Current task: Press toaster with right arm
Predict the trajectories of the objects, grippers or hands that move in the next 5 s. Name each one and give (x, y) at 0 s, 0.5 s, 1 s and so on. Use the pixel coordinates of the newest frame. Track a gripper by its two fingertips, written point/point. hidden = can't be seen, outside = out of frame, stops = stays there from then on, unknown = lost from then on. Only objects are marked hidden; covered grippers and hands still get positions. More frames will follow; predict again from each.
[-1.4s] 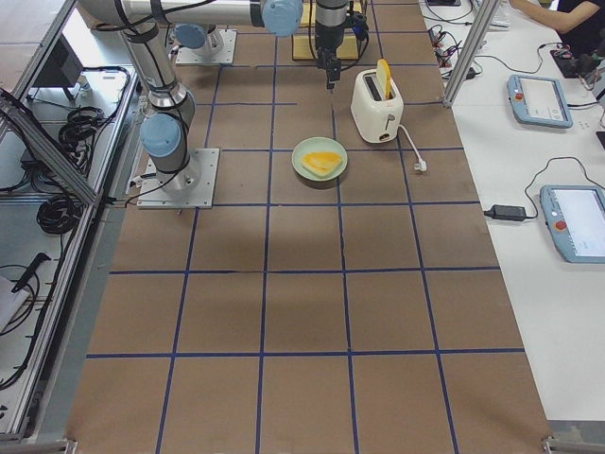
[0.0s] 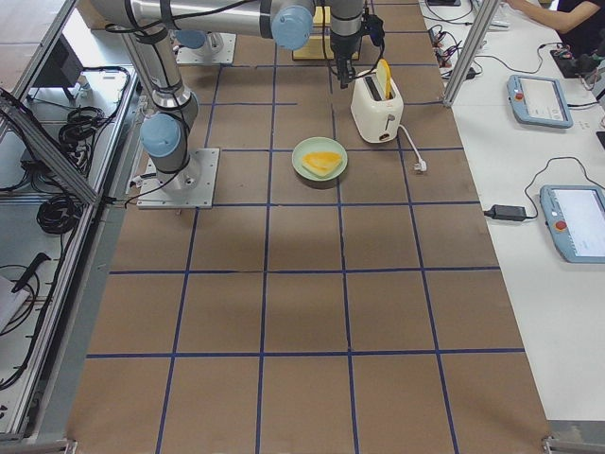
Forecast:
black robot gripper: (342, 88)/(345, 88) (373, 98)/(376, 98) (394, 106)/(397, 106) (394, 110)/(397, 110) (393, 114)/(396, 114) (393, 120)/(396, 120) (392, 126)/(394, 126) (391, 125)/(394, 125) (391, 123)/(394, 123) (398, 123)/(401, 123) (412, 120)/(415, 120)

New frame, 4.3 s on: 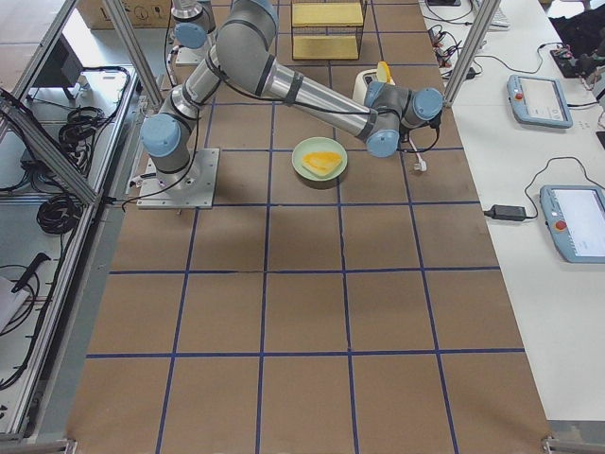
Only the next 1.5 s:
black robot gripper: (391, 122)/(394, 122) (412, 124)/(414, 124) (406, 107)/(409, 107) (402, 96)/(405, 96)

